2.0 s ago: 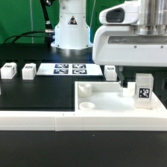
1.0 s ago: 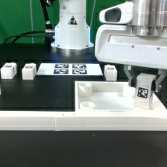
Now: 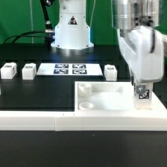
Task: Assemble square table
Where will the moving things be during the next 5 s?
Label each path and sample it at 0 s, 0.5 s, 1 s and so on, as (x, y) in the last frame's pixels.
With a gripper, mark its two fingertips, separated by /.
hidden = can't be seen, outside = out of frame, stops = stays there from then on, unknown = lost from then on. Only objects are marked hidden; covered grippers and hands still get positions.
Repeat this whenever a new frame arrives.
white square tabletop: (115, 99) (115, 99) (115, 99) (115, 99) (115, 99) (115, 99) (115, 98) (114, 95) (114, 99) stops
gripper: (138, 85)/(140, 91) (136, 84)/(151, 93) (131, 85)/(159, 92) (128, 90)/(161, 90) (137, 89)/(152, 91) (139, 87)/(147, 92) (140, 87)/(144, 92) (143, 86)/(141, 92) (142, 86)/(140, 92) (143, 84)/(139, 95) (143, 84)/(139, 95)

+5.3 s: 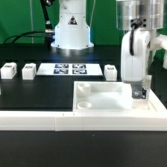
gripper: (143, 84)/(139, 95) (149, 66)/(151, 75) (146, 58)/(162, 65) (138, 52)/(161, 54) (130, 57)/(158, 57) (124, 60)/(153, 59) (118, 66)/(144, 66) (114, 69)/(137, 68) (99, 68)/(121, 68) (100, 66)/(122, 67) (100, 69)/(122, 71)

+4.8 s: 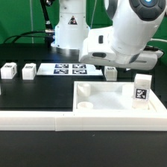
white table leg with tags: (111, 73) (111, 73) (111, 73) (110, 73) (106, 67) (98, 58) (90, 51) (84, 55) (78, 58) (80, 62) (83, 66)
gripper: (100, 68)/(122, 70) (100, 68)/(122, 70) (102, 71)/(123, 72) (106, 71)/(117, 72) (106, 71)/(115, 72) (91, 52)/(102, 52) (86, 50)/(98, 51) (80, 47)/(94, 47) (72, 52)/(86, 52) (68, 46)/(84, 47) (61, 57)/(76, 58)

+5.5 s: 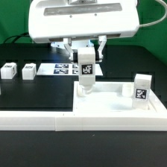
white table leg with tags: (87, 69) (82, 74) (80, 78) (85, 81) (87, 86) (88, 87) (84, 88) stops
gripper: (76, 63)/(92, 63) (73, 64)/(88, 64) (71, 71)/(87, 71) (76, 76)/(91, 75) (80, 81)/(94, 81) (80, 81)/(94, 81) (72, 83)/(102, 82) (71, 83)/(104, 83) (73, 76)/(106, 73) (74, 75)/(107, 70) (72, 75)/(105, 71)

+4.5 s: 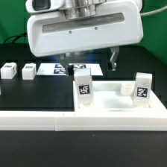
gripper: (74, 75)/(107, 70) (72, 75)/(105, 71) (67, 82)/(100, 81) (73, 82)/(93, 82) (77, 81)/(91, 83) (81, 83)/(93, 86) (81, 83)/(93, 86) (82, 82)/(92, 86) (91, 82)/(93, 86) (91, 82)/(95, 88) (81, 83)/(104, 88)

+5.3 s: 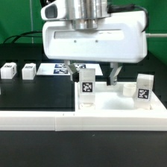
gripper: (79, 81)/(109, 84) (85, 82)/(106, 84) (85, 82)/(97, 85) (89, 83)/(93, 86) (90, 82)/(94, 87) (79, 86)/(104, 89) (74, 82)/(108, 82) (81, 82)/(96, 83) (80, 81)/(90, 84) (80, 79)/(82, 83) (77, 80)/(87, 87)

